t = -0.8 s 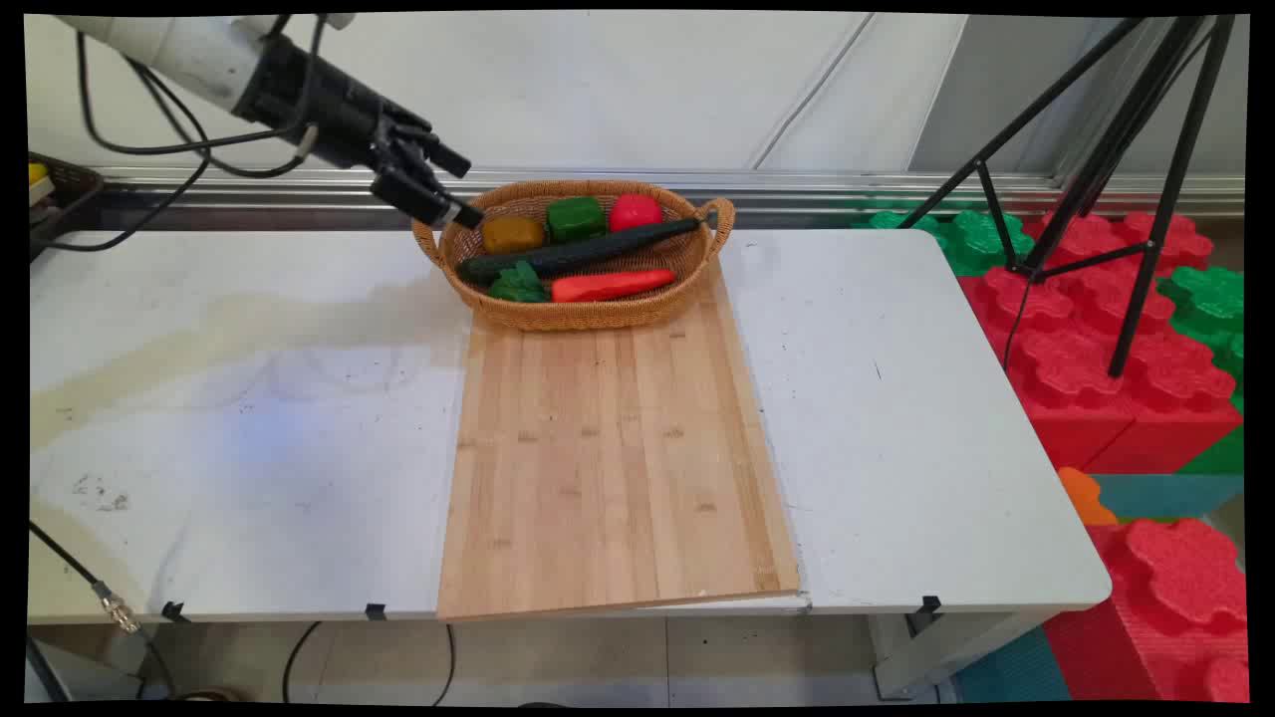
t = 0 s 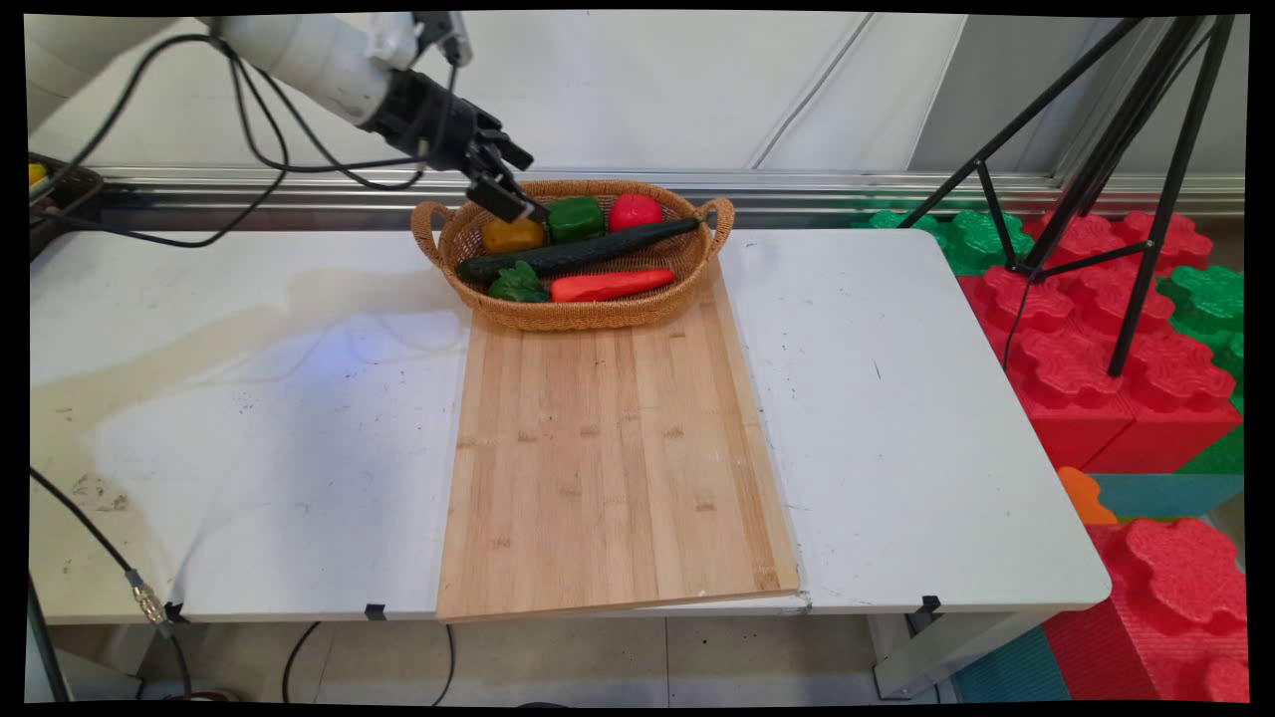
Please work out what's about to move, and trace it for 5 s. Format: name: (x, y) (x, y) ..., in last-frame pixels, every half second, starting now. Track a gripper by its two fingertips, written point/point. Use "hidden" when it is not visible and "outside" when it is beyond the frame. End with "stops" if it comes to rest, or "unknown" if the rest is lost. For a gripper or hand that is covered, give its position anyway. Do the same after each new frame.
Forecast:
dark green cucumber: (576, 251) (576, 251) (576, 251) (576, 251) (576, 251) (578, 253) (580, 253) (574, 231) (569, 208) (561, 192) (548, 204)
black robot gripper: (544, 215)/(530, 163) (566, 235)/(556, 185) (589, 254)/(582, 206) (605, 263)/(598, 215) (620, 271)/(612, 221) (620, 263)/(616, 233) (620, 259)/(618, 237) (615, 230)/(615, 209) (611, 201)/(612, 180) (603, 179)/(605, 158) (590, 191)/(591, 166)

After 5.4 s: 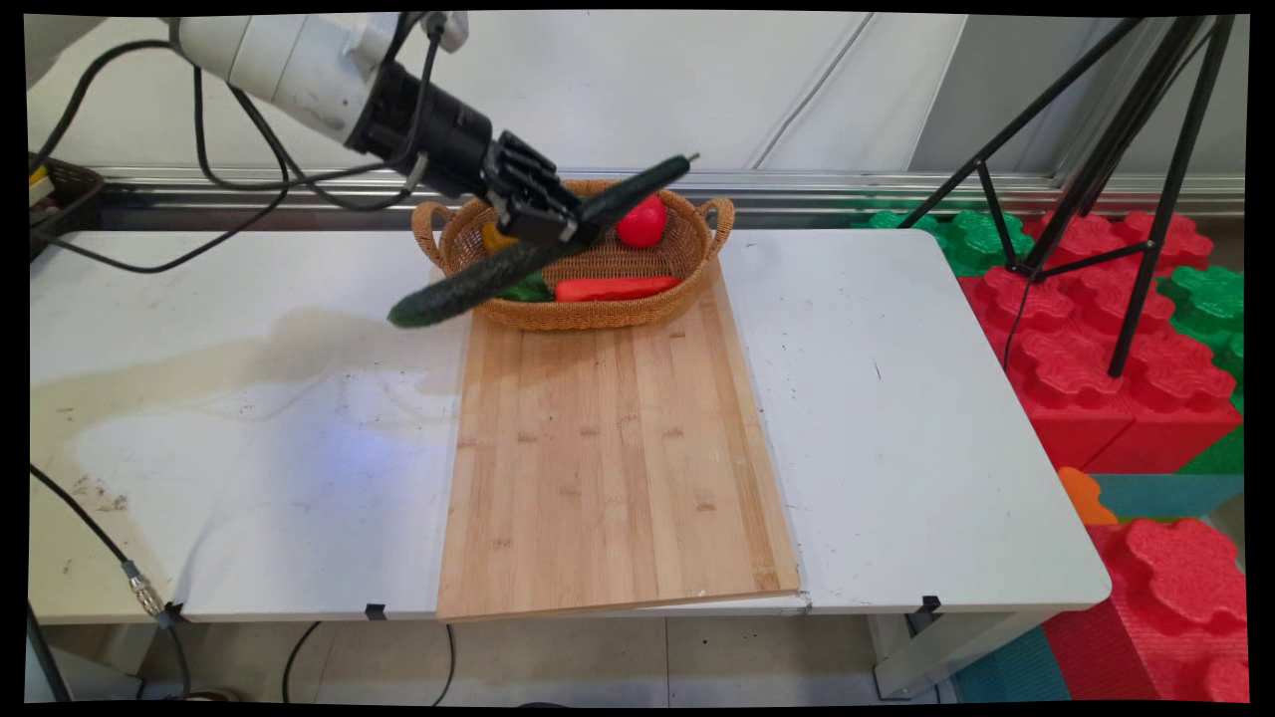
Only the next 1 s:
dark green cucumber: (538, 249) (553, 319) (566, 380)
black robot gripper: (584, 239)/(584, 211) (601, 314)/(602, 288) (616, 378)/(618, 354)

